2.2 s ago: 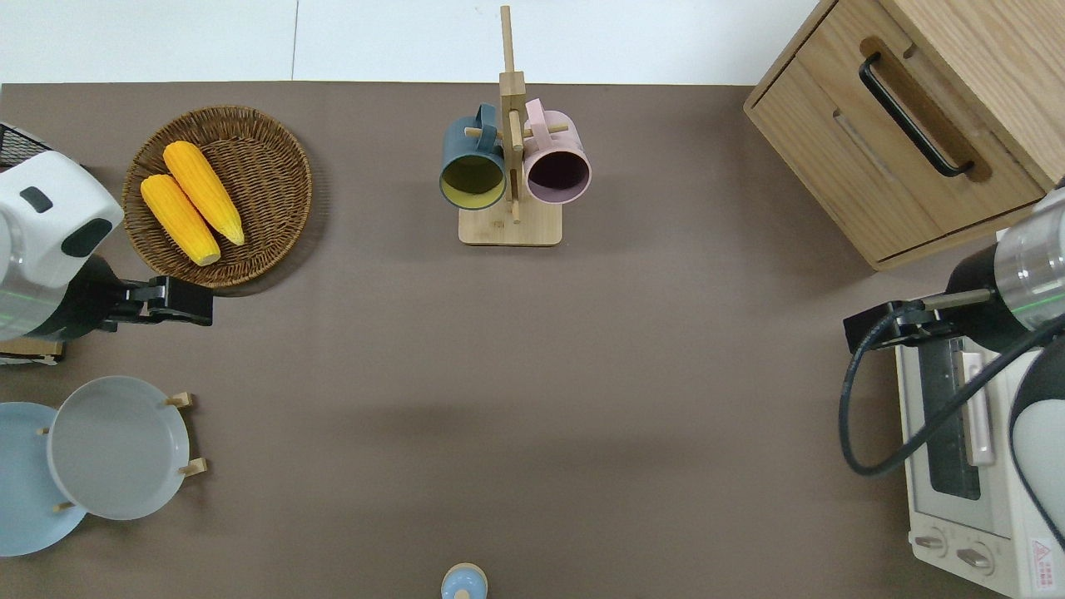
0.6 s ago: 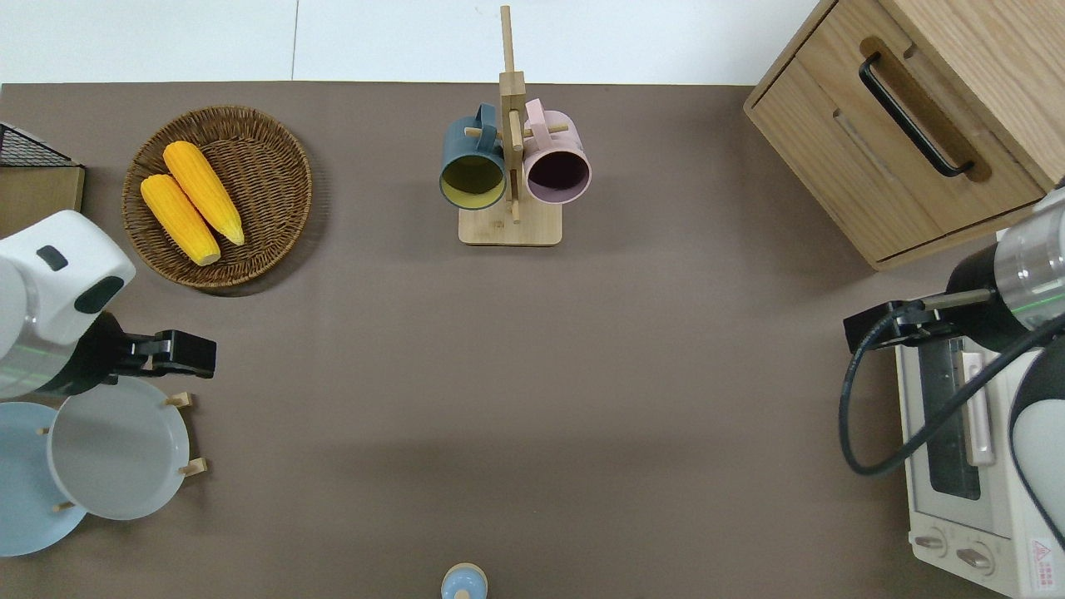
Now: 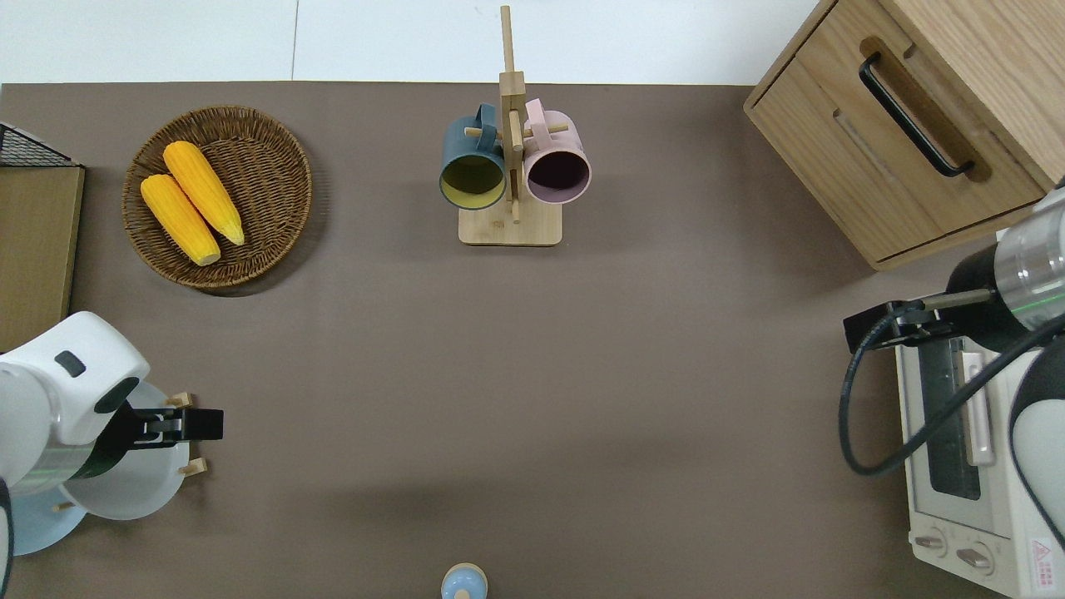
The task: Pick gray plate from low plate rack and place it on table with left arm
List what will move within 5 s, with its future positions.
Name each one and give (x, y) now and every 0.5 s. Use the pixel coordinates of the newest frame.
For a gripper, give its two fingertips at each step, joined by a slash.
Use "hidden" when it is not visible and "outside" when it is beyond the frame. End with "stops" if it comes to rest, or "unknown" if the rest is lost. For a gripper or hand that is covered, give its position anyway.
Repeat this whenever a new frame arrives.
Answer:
gray plate: (118, 448) (118, 448) (118, 448) (118, 448) (118, 448) (118, 448) (118, 447) (111, 447) (77, 452) (100, 451) (161, 446)
robot's left gripper: (213, 427)/(126, 436) (146, 436)/(62, 445) (83, 446)/outside (70, 447)/outside (83, 449)/(1, 467) (86, 443)/(11, 463) (82, 440)/(41, 451) (74, 441)/(62, 444) (35, 445)/(21, 448) (11, 443)/outside (88, 429)/(76, 432)

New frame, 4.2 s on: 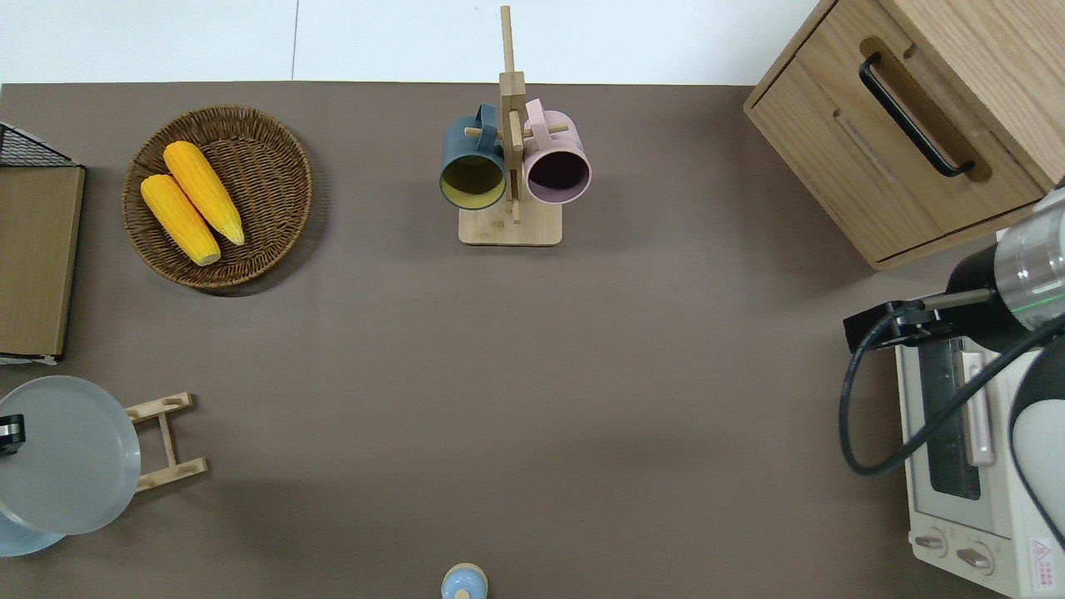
gray plate: (63, 454) (124, 449) (185, 445) (228, 445) (258, 448) (283, 451) (293, 445) (308, 439) (313, 437) (318, 435) (322, 434)
robot's left gripper: (10, 447)/outside (37, 437)/(23, 441) (127, 426)/(116, 428) (205, 426)/(198, 426) (242, 423)/(237, 423) (249, 426)/(245, 425) (260, 423)/(255, 422) (275, 418)/(270, 417) (281, 415)/(274, 414) (284, 415)/(271, 412) (269, 408)/(247, 406)

